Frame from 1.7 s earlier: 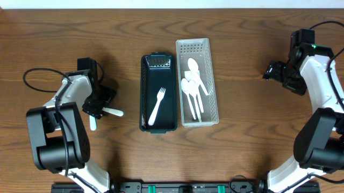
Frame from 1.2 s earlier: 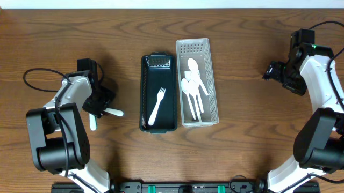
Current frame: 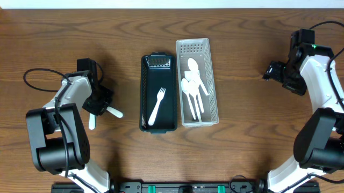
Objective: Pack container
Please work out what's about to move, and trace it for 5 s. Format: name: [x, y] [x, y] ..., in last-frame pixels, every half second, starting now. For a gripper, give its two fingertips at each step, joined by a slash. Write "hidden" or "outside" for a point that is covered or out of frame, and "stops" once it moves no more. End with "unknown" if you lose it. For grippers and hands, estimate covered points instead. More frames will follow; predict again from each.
white plastic fork: [105, 107] [129, 100] [152, 92] [164, 93] [166, 98] stops
mint green plastic fork: [92, 109] [92, 109] [92, 109] [92, 109] [92, 109] [92, 109] [92, 109] [92, 109] [92, 109] [97, 109] [102, 110]
robot's left gripper: [106, 108]/[107, 107] [110, 102]/[111, 101] [154, 77]/[156, 77] [156, 93]/[166, 95] [127, 70]/[149, 73] [61, 90]/[85, 83] [84, 104]/[105, 100] [88, 106]/[108, 103] [89, 108]/[108, 104] [93, 109]/[110, 105] [100, 108]/[107, 107]

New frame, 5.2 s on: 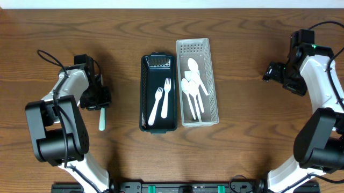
mint green plastic fork: [103, 110] [104, 114] [125, 78] [157, 84] [156, 95] [150, 94] stops
robot's left gripper: [101, 108]/[106, 107] [102, 112]/[104, 111] [126, 69]/[128, 70] [157, 79]/[159, 79] [152, 90]/[158, 92] [110, 60]/[138, 66] [34, 89]/[65, 81] [57, 108]/[83, 103] [59, 103]/[85, 101] [68, 107]/[92, 106] [73, 109]/[91, 108]
robot's right gripper: [268, 80]/[293, 91] [268, 80]/[293, 91] [269, 79]/[293, 89] [268, 80]/[293, 90] [268, 82]/[293, 92] [269, 84]/[295, 93] [270, 85]/[295, 94] [270, 84]/[295, 94] [269, 85]/[295, 95] stops

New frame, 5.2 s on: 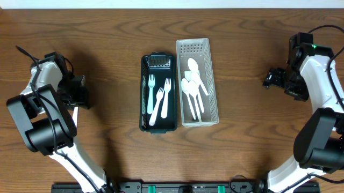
white plastic spoon: [76, 110] [77, 111] [79, 111] [96, 106] [123, 99] [150, 92] [154, 95] stops
robot's left gripper: [75, 109]/[88, 108] [78, 109]/[85, 108] [80, 108]/[82, 108] [84, 94]/[86, 94] [145, 68]/[147, 68] [156, 85]/[157, 85] [148, 85]/[160, 87] [102, 55]/[135, 56] [57, 62]/[92, 57] [61, 104]/[94, 95] [63, 119]/[95, 109]
robot's right gripper: [269, 88]/[295, 98] [269, 90]/[295, 99] [269, 90]/[295, 99] [270, 86]/[295, 96] [270, 84]/[295, 94] [269, 87]/[295, 96] [269, 88]/[295, 96] [253, 55]/[280, 58] [240, 38]/[268, 37] [258, 82]/[290, 86] [263, 111]/[294, 117]

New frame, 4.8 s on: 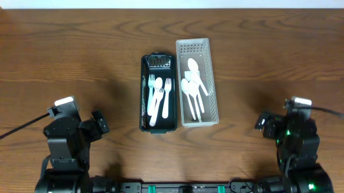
robot's left gripper: [63, 118]/[95, 108] [63, 119]/[95, 109] [63, 119]/[95, 109] [63, 119]/[96, 110] [63, 119]/[96, 110] [63, 119]/[96, 110] [63, 128]/[96, 119] [76, 111]/[106, 105] [90, 110]/[118, 108] stops
robot's right gripper: [264, 105]/[296, 112] [262, 116]/[293, 123] [266, 121]/[298, 129] [262, 105]/[294, 108] [250, 107]/[280, 107] stops

